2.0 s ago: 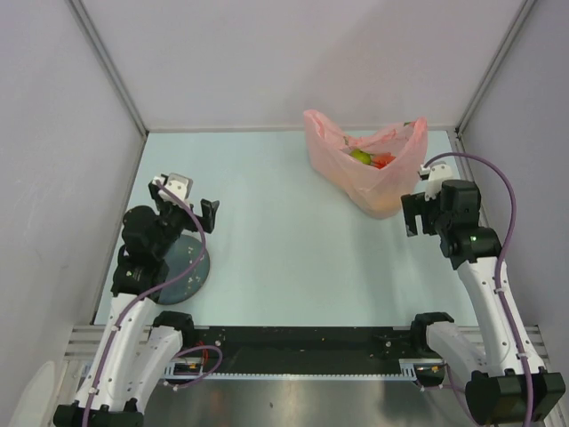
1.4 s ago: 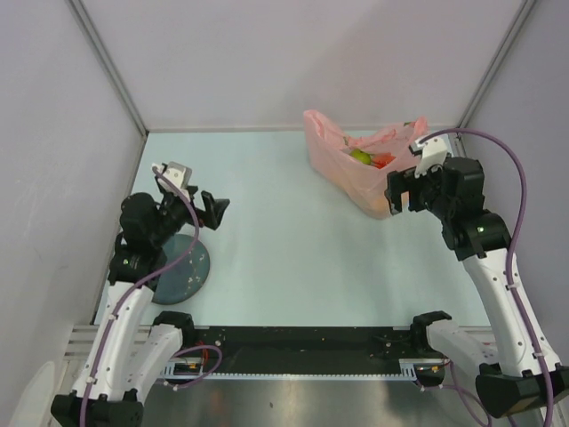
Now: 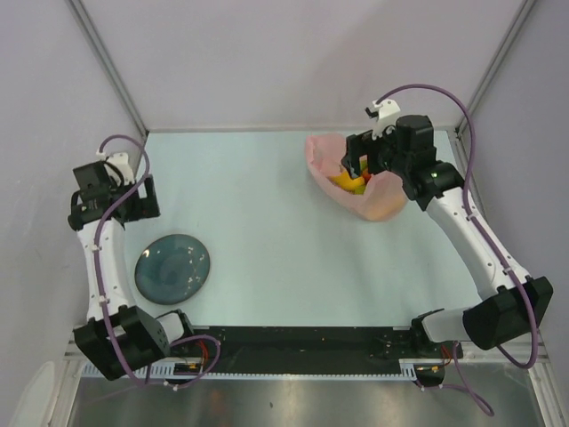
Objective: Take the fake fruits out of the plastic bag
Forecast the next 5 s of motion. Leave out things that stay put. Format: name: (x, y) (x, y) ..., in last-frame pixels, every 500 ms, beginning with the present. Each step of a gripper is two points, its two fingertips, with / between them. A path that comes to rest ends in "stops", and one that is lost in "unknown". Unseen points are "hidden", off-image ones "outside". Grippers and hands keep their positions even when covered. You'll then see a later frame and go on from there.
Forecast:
dark blue plate: (172, 269) (172, 269) (178, 265) (198, 263) (240, 263) (280, 277) (299, 289) stops
robot's left gripper: (124, 213)/(157, 208) (118, 258)/(147, 251) (142, 268)/(154, 265) (165, 260)/(171, 259) (213, 244)/(217, 245) (264, 256)/(267, 258) (284, 262)/(285, 262) (260, 219)/(274, 230) (263, 115)/(284, 134) (282, 139)/(302, 155) (298, 157)/(298, 157)
robot's right gripper: (343, 160)/(372, 148) (339, 168)/(369, 154) (350, 171)/(381, 156) (355, 170)/(386, 155) (360, 172)/(392, 158) (385, 167)/(419, 157) (386, 171)/(421, 163) (380, 172)/(413, 164) (375, 149)/(409, 146) (368, 152)/(396, 154) (371, 140)/(371, 140)

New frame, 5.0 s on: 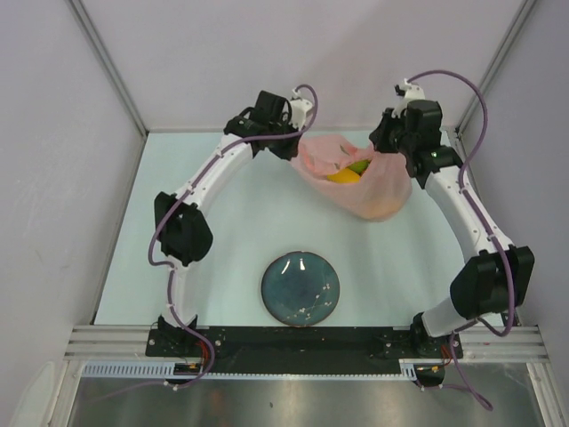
pink plastic bag: (357, 174) (305, 154) (283, 178) (278, 180) (276, 181) (277, 181) (279, 181) (281, 181) (278, 174) (270, 157) (271, 166)
yellow-green starfruit: (358, 166) hidden (304, 182) (303, 182) (303, 182) (303, 182) (303, 182) (303, 182) (303, 182) hidden hidden
yellow mango: (343, 176) (277, 165) hidden (256, 196) (257, 196) (257, 197) (257, 197) (257, 196) (257, 191) stops
robot's left gripper: (296, 153)/(296, 153) (255, 100)/(255, 100) (246, 181)/(246, 181) (231, 191)/(233, 195) (212, 153)/(224, 166) (248, 185)/(256, 198) (249, 196)/(254, 204) (232, 192)/(243, 205) (238, 144)/(238, 144) (203, 91)/(207, 93) (248, 160)/(256, 167)
robot's right gripper: (370, 135)/(370, 135) (349, 85)/(349, 85) (320, 168)/(320, 168) (322, 161)/(324, 160) (323, 174)/(334, 167) (327, 178)/(337, 171) (334, 179)/(344, 174) (342, 182)/(352, 178) (343, 168)/(343, 168) (296, 71)/(296, 71) (315, 159)/(315, 159)

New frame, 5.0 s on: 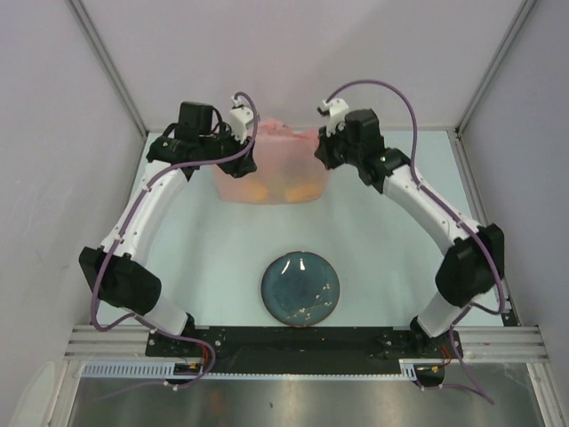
pink plastic bag: (271, 165) (266, 173) (272, 178) (276, 178) (276, 178) (271, 174) (265, 155) (265, 123) (284, 150) (290, 163) (295, 163)
yellow-green starfruit: hidden hidden (303, 175) (303, 175) (303, 175) (303, 175) hidden hidden (318, 156) (316, 159) (314, 162)
yellow mango: (255, 190) (252, 190) hidden hidden hidden hidden (249, 187) (242, 169) (265, 176) (276, 183) (278, 184)
round green fruit: hidden hidden (279, 180) (279, 180) (279, 180) hidden hidden hidden (296, 167) stops
slim yellow fruit: (302, 192) (302, 197) (302, 197) (302, 197) (302, 197) (303, 196) (302, 185) (296, 162) hidden hidden hidden
robot's left gripper: (247, 159)/(256, 167) (251, 141)/(255, 145) (239, 188)/(240, 189) (219, 180)/(231, 187) (223, 166)/(241, 175) (232, 160)/(232, 160) (223, 123)/(223, 123) (228, 51)/(228, 51) (232, 121)/(232, 121) (253, 169)/(253, 169) (253, 164)/(253, 164)
robot's right gripper: (315, 153)/(315, 153) (321, 194)/(321, 194) (332, 190)/(332, 190) (332, 192)/(332, 192) (334, 191)/(334, 191) (334, 187)/(334, 187) (315, 133)/(315, 133) (312, 59)/(312, 59) (349, 104)/(349, 104) (325, 170)/(348, 154) (297, 172)/(304, 167)

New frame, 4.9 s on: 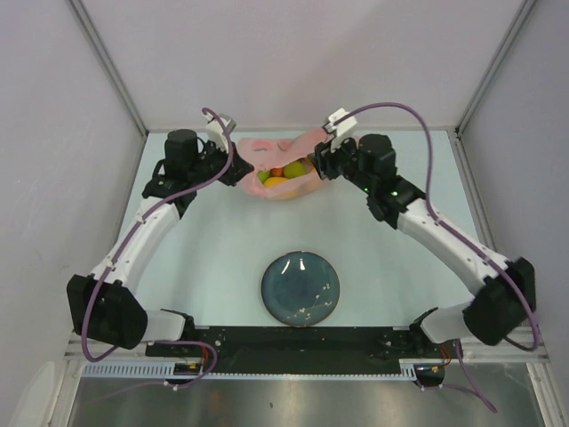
yellow-green starfruit: (314, 162) hidden hidden (312, 164) hidden hidden hidden (317, 165) (311, 162) (309, 177) (303, 230)
robot's left gripper: (253, 167)/(253, 167) (253, 153)/(253, 153) (252, 157)/(252, 157) (257, 153)/(257, 153) (263, 147)/(263, 147) (267, 142)/(267, 142) (267, 144)/(267, 144) (269, 146)/(269, 146) (270, 148)/(270, 148) (270, 154)/(270, 154) (270, 159)/(270, 159)
robot's right gripper: (308, 156)/(320, 147) (288, 178)/(294, 173) (283, 216)/(288, 210) (303, 165)/(309, 160) (310, 144)/(328, 132) (304, 164)/(319, 149) (307, 166)/(322, 148) (313, 160)/(319, 154) (300, 146)/(306, 140) (296, 164)/(302, 159) (291, 225)/(294, 216)

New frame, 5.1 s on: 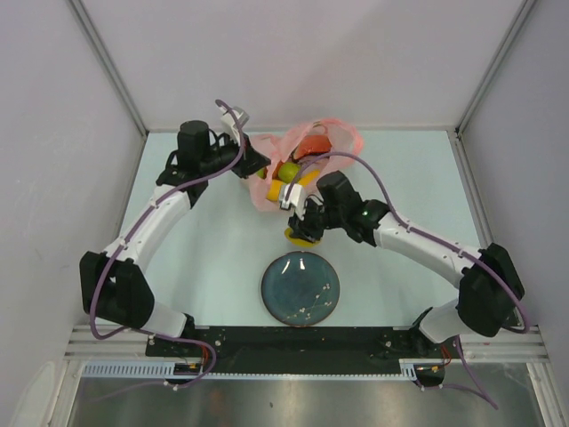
pink plastic bag: (300, 162) (303, 164) (304, 164) (304, 165) (305, 166) (304, 168) (301, 171) (297, 174) (292, 173) stops
yellow-green starfruit: (302, 237) (292, 253) (284, 279) (279, 296) (294, 293) (303, 290) stops
robot's left gripper: (271, 161)/(271, 161) (271, 166)/(271, 166) (270, 166)/(270, 166) (270, 168)/(270, 168) (270, 169)/(270, 169) (270, 174)/(270, 174) (254, 166)/(254, 166) (246, 169)/(246, 169) stops
robot's right gripper: (291, 233)/(293, 224) (279, 252)/(280, 243) (266, 284)/(267, 275) (263, 288)/(268, 281) (260, 296)/(273, 282) (283, 199)/(294, 188) (284, 205)/(290, 197) (273, 179)/(288, 163) (266, 187)/(279, 168) (270, 200)/(281, 182) (273, 196)/(283, 182)

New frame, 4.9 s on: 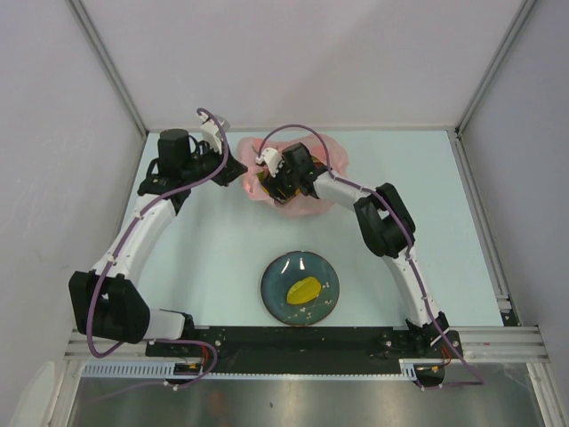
pink plastic bag: (293, 173) (293, 174) (294, 174) (296, 174) (298, 173) (301, 175) stops
yellow mango: (274, 187) (277, 176) (297, 195) (314, 230) (309, 257) (296, 269) (284, 278) (280, 284) stops
robot's left gripper: (247, 168)/(247, 168) (248, 167)/(248, 167) (249, 169)/(249, 169) (253, 170)/(253, 170) (253, 170)/(253, 170) (250, 179)/(250, 179) (249, 183)/(249, 183) stops
robot's right gripper: (273, 196)/(282, 182) (275, 186)/(286, 171) (297, 200)/(309, 183) (317, 251)/(328, 235) (307, 268)/(316, 252) (297, 281)/(301, 263) (285, 291)/(285, 274) (279, 296)/(277, 276) (283, 260)/(285, 246) (315, 272)/(315, 272) (315, 290)/(315, 290)

